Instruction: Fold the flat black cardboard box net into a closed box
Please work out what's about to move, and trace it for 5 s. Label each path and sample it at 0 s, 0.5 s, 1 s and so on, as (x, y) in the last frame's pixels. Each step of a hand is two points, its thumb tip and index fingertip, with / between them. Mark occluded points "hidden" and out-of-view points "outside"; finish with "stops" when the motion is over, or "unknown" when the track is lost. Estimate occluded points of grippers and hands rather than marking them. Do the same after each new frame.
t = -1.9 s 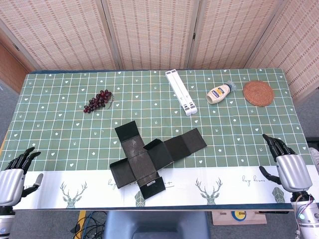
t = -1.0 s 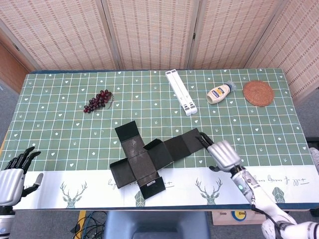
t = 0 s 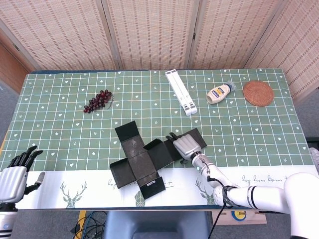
black cardboard box: (151, 157) (150, 157) (147, 151) (147, 152) (146, 152) (145, 151) (145, 152) (145, 156) (145, 158) stops
left robot hand: (44, 173)/(42, 151) (48, 166)/(49, 147) (73, 160)/(80, 130) (91, 161)/(101, 133) (99, 162)/(111, 135) (107, 165)/(119, 137) (116, 169)/(127, 138) (124, 174)/(130, 140) (127, 177)/(131, 143) (129, 180)/(133, 145) (129, 183)/(135, 147)
right robot hand: (181, 162)/(166, 137) (177, 160)/(164, 136) (175, 158)/(164, 133) (174, 158)/(163, 134) (173, 158)/(162, 133) (172, 158)/(161, 133) (169, 158)/(156, 135) (164, 157)/(149, 137) (160, 158)/(146, 142) (157, 159)/(143, 144) (154, 160)/(140, 145)

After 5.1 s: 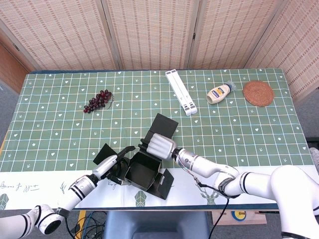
black cardboard box: (143, 158) (142, 159) (142, 159) (140, 158) (138, 158) (138, 159) (134, 156) (124, 145) (116, 135) (114, 133) (115, 136)
left robot hand: (130, 183)/(135, 148) (128, 184)/(133, 149) (129, 186)/(134, 152) (131, 185)/(135, 154) (131, 185)/(132, 156) (131, 185)/(130, 157) (128, 181)/(126, 154) (117, 171)/(114, 145) (108, 161)/(103, 135) (104, 159)/(100, 132) (106, 164)/(103, 136)
right robot hand: (154, 160)/(139, 145) (152, 161)/(137, 148) (152, 161)/(137, 148) (149, 162)/(134, 150) (147, 162)/(131, 150) (147, 161)/(127, 147) (152, 157)/(130, 141) (171, 149)/(151, 128) (169, 153)/(153, 127) (157, 154)/(143, 127) (150, 155)/(133, 129)

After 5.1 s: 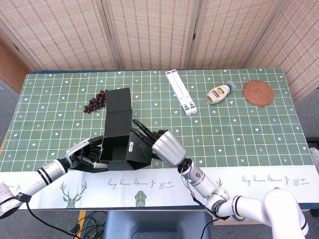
black cardboard box: (116, 137) (117, 138) (120, 143) (125, 148) (127, 151) (127, 152) (128, 152) stops
left robot hand: (107, 166)/(104, 137) (110, 167)/(106, 138) (115, 172)/(114, 144) (120, 177)/(120, 149) (121, 179)/(121, 151) (122, 180)/(122, 151) (123, 181)/(123, 152) (124, 181)/(124, 153) stops
right robot hand: (149, 155)/(131, 130) (143, 157)/(125, 134) (137, 162)/(117, 145) (135, 168)/(116, 155) (135, 172)/(119, 161) (136, 175)/(120, 166) (136, 176)/(123, 169) (137, 176)/(126, 170) (137, 176)/(128, 171) (139, 178)/(134, 173) (140, 178)/(135, 174)

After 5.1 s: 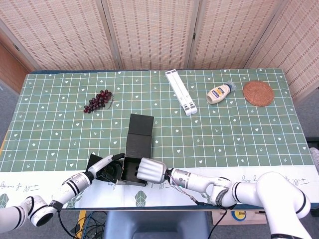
black cardboard box: (130, 153) (129, 153) (130, 152) (130, 152) (126, 152) (117, 155) (117, 155) (116, 155) (115, 153) (120, 138) (138, 119)
left robot hand: (126, 183)/(125, 155) (124, 182)/(123, 154) (119, 180)/(120, 148) (113, 176)/(113, 141) (103, 173)/(101, 136) (100, 175)/(97, 137) (99, 176)/(96, 138) (98, 176)/(95, 138) (92, 173)/(86, 134) (80, 161)/(67, 123) (70, 146)/(46, 111)
right robot hand: (140, 178)/(135, 174) (142, 176)/(127, 170) (155, 170)/(137, 159) (168, 165)/(149, 149) (163, 164)/(147, 148) (152, 162)/(137, 143) (149, 172)/(138, 146) (143, 179)/(137, 147) (136, 177)/(134, 146) (138, 163)/(143, 136) (152, 150)/(164, 124)

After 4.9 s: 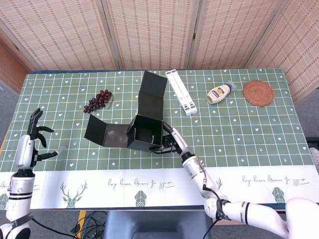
black cardboard box: (137, 119) (143, 121) (138, 125) (135, 128) (134, 130) (131, 129) (128, 130) (125, 132) (124, 135) (124, 138) (126, 143)
left robot hand: (67, 146)/(42, 112) (84, 143)/(63, 109) (101, 146)/(85, 111) (110, 150)/(100, 116) (115, 153)/(115, 124) (117, 157)/(126, 131) (116, 159)/(125, 139) (115, 163)/(125, 143) (116, 166)/(124, 145) (118, 169)/(126, 149) (120, 172)/(128, 154)
right robot hand: (151, 150)/(162, 123) (157, 151)/(169, 126) (150, 156)/(162, 130) (145, 161)/(155, 133) (142, 164)/(151, 135) (140, 164)/(147, 135) (137, 164)/(144, 135) (136, 166)/(141, 136) (136, 167)/(139, 139) (138, 169)/(139, 142) (140, 173)/(140, 146)

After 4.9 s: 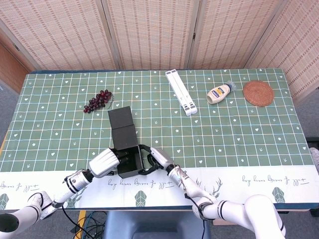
black cardboard box: (126, 142) (126, 144) (127, 145) (127, 146) (128, 146) (128, 147) (127, 145) (132, 136) (133, 136) (135, 137) (136, 137)
left robot hand: (120, 172)/(128, 154) (121, 173)/(129, 156) (118, 172)/(124, 156) (120, 175)/(126, 159) (121, 176)/(127, 160) (123, 176)/(128, 161) (123, 178)/(128, 163) (113, 172)/(120, 157) (106, 169)/(111, 148) (105, 173)/(105, 138) (107, 172)/(105, 137)
right robot hand: (139, 173)/(140, 146) (142, 175)/(141, 148) (142, 176)/(142, 148) (142, 176)/(142, 149) (143, 177)/(142, 150) (143, 177)/(142, 150) (142, 176)/(142, 148) (142, 168)/(145, 141) (144, 167)/(146, 135) (151, 166)/(151, 131) (160, 150)/(160, 110)

